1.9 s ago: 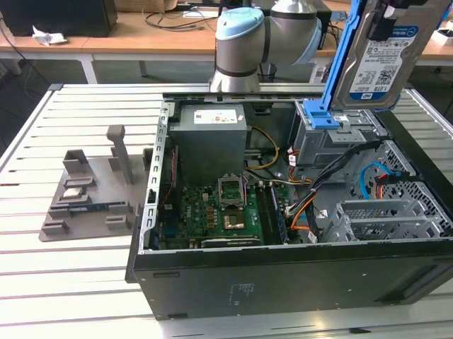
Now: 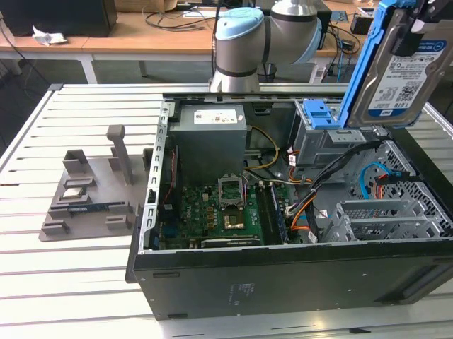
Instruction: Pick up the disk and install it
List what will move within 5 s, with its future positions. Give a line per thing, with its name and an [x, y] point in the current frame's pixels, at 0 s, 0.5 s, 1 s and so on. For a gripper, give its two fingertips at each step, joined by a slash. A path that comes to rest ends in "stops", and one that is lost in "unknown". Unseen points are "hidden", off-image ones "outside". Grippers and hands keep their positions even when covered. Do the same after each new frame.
hard disk in blue caddy: [401, 64] [408, 69] [415, 75] [424, 82] [433, 91] [438, 96] [439, 100] [438, 114] [435, 128] [430, 141] [422, 147]
gripper: [392, 46]/[405, 56] [399, 51]/[413, 62] [410, 58]/[425, 70] [419, 65]/[436, 78] [429, 73]/[447, 87] [439, 81]/outside [439, 81]/outside [439, 95]/outside [434, 107]/[449, 124] [430, 122]/[444, 140] [422, 129]/[435, 147]

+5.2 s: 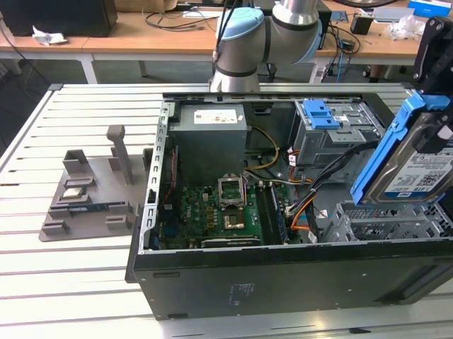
hard disk in blue caddy: [419, 149] [415, 152] [415, 152] [415, 153] [415, 153] [414, 153] [412, 155] [409, 158] [407, 161] [403, 165] [400, 169]
gripper: [417, 132]/[430, 150] [414, 135]/[426, 152] [413, 136]/[426, 153] [413, 136]/[426, 153] [413, 136]/[426, 153] [413, 136]/[425, 153] [413, 136]/[425, 153] [409, 142]/[421, 159] [404, 146]/[416, 163] [402, 150]/[413, 167] [398, 155]/[409, 172]

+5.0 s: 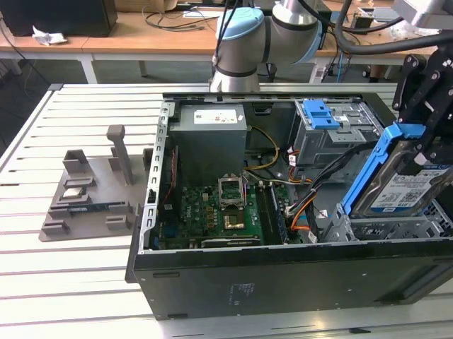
hard disk in blue caddy: [400, 169] [396, 174] [393, 177] [391, 179] [389, 183] [386, 187] [372, 222] stops
gripper: [398, 155]/[409, 172] [394, 160]/[405, 177] [391, 165]/[401, 182] [389, 168]/[399, 185] [388, 169]/[398, 186] [387, 167]/[399, 188] [388, 166]/[400, 187] [389, 169]/[398, 185] [393, 176]/[393, 177] [393, 177]/[393, 177] [398, 177]/[398, 177]

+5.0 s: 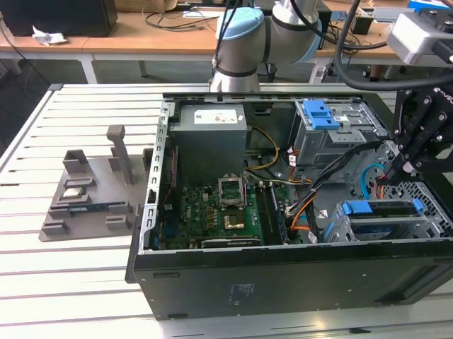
gripper: [398, 177]/[398, 177] [405, 177]/[405, 177] [404, 183]/[405, 184] [406, 186]/[406, 186] [406, 186]/[406, 186] [406, 186]/[406, 186] [402, 178]/[411, 194] [401, 172]/[411, 187] [408, 162]/[418, 177] [411, 163]/[421, 177] [404, 161]/[413, 175]

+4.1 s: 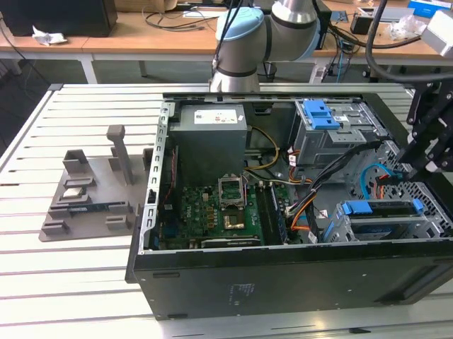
gripper: [409, 162]/[419, 177] [410, 162]/[420, 177] [403, 161]/[412, 175] [399, 164]/[408, 177] [399, 165]/[407, 179] [401, 169]/[405, 175] [402, 171]/[405, 174] [408, 183]/[411, 186] [407, 192]/[409, 195] [405, 194]/[407, 197] [403, 195]/[405, 199]

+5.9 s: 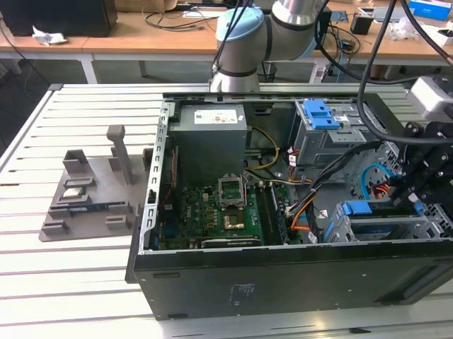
gripper: [400, 198]/[402, 202] [400, 195]/[405, 203] [407, 189]/[410, 192] [420, 176]/[420, 176] [423, 171]/[423, 172] [423, 171]/[424, 172] [418, 166]/[427, 178] [402, 179]/[404, 183] [399, 185]/[401, 189] [395, 189]/[397, 192] [394, 191]/[396, 194]

